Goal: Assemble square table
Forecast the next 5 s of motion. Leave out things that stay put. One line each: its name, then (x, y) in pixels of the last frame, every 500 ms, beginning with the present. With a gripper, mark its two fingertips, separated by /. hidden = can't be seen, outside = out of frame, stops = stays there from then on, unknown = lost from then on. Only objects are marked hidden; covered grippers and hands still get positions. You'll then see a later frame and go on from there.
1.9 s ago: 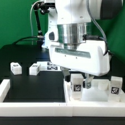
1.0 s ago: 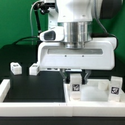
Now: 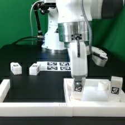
white table leg: (78, 87) (76, 87) (76, 87) (76, 87) (76, 87) (75, 87) (75, 88) (75, 88) stops
gripper: (78, 82)/(79, 85) (78, 82)/(81, 86) (72, 82)/(87, 87) (68, 82)/(90, 85) (74, 83)/(82, 85) (78, 83)/(81, 86) (79, 84)/(80, 87) (73, 84)/(84, 88) (69, 85)/(89, 87) (70, 85)/(86, 87) (72, 85)/(78, 87)

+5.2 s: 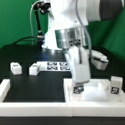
white table leg: (77, 88) (76, 88) (76, 88) (76, 88) (76, 88) (75, 88) (71, 88) (69, 88) (68, 88) stops
white table leg: (115, 89) (115, 89) (115, 89) (115, 89) (115, 89) (115, 89) (111, 89) (108, 89) (107, 89) stops
white square tabletop: (92, 93) (92, 93) (92, 93) (92, 93) (92, 93) (92, 93) (88, 93) (86, 93) (85, 93) stops
gripper: (78, 86)/(80, 90) (80, 86)/(79, 91) (74, 84)/(88, 91) (68, 82)/(90, 84) (64, 82)/(87, 81) (72, 81)/(80, 82) (78, 83)/(78, 83) (75, 86)/(79, 88) (64, 79)/(84, 81) (60, 80)/(83, 80) (53, 82)/(71, 79)

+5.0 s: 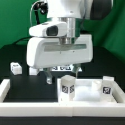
white table leg: (68, 88) (65, 88) (64, 88) (67, 88) (70, 88) (71, 88) (71, 88) (73, 88) (76, 88) stops
white table leg: (107, 89) (105, 89) (104, 89) (106, 89) (109, 89) (111, 89) (111, 89) (112, 89) (115, 89) stops
white square tabletop: (85, 93) (83, 92) (81, 89) (83, 91) (86, 93) (87, 93) (87, 93) (89, 93) (92, 93) stops
gripper: (53, 82)/(71, 79) (53, 82)/(66, 80) (60, 81)/(61, 81) (66, 82)/(66, 82) (62, 81)/(67, 82) (57, 74)/(80, 74) (61, 85)/(85, 86) (67, 85)/(79, 86) (71, 82)/(77, 86) (70, 83)/(71, 87) (74, 82)/(90, 89)

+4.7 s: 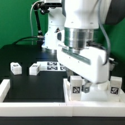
gripper: (71, 82)/(78, 89) (71, 83)/(91, 89) (63, 82)/(87, 83) (69, 83)/(82, 84) (73, 83)/(82, 85) (75, 82)/(78, 86) (79, 83)/(77, 87) (80, 81)/(76, 88) (79, 70)/(87, 78) (79, 64)/(86, 71) (99, 60)/(102, 66)

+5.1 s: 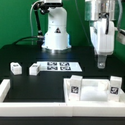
white table leg: (75, 88) (75, 88) (75, 88) (75, 88) (75, 88) (76, 87) (76, 86) (75, 83) (76, 83) (80, 86) (93, 83)
white table leg: (115, 89) (115, 89) (115, 89) (115, 89) (115, 89) (114, 88) (114, 86) (114, 84) (113, 83) (107, 79) (99, 73)
white square tabletop: (92, 93) (92, 93) (92, 93) (92, 93) (92, 93) (91, 92) (91, 91) (91, 90) (89, 89) (83, 89) (81, 87)
gripper: (98, 60)/(101, 66) (96, 63)/(99, 69) (96, 63)/(100, 70) (87, 73)/(90, 80) (88, 81)/(92, 86) (89, 81)/(92, 86) (90, 83)/(90, 84) (90, 83)/(90, 84) (83, 83)/(83, 83) (70, 81)/(71, 82) (60, 80)/(62, 81)

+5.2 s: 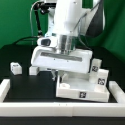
white table leg: (101, 80) (106, 76) (97, 72) (92, 70) (95, 71) (98, 72) (102, 72) hidden hidden (99, 72) (99, 72)
white table leg: (95, 69) (90, 67) hidden hidden hidden (68, 70) (71, 71) (71, 73) (70, 73) (68, 72) (68, 72)
white square tabletop: (82, 86) (82, 83) (74, 81) (72, 82) (80, 85) (88, 88) (92, 90) (92, 91) (91, 91) (89, 91) (88, 91)
gripper: (57, 81)/(59, 81) (58, 82)/(60, 82) (55, 84)/(57, 83) (63, 91)/(63, 90) (61, 91)/(61, 90) (88, 99)/(88, 98) (90, 98)/(90, 97) (91, 99)/(88, 96) (92, 100)/(86, 95) (84, 87)/(80, 84) (68, 70)/(71, 69)

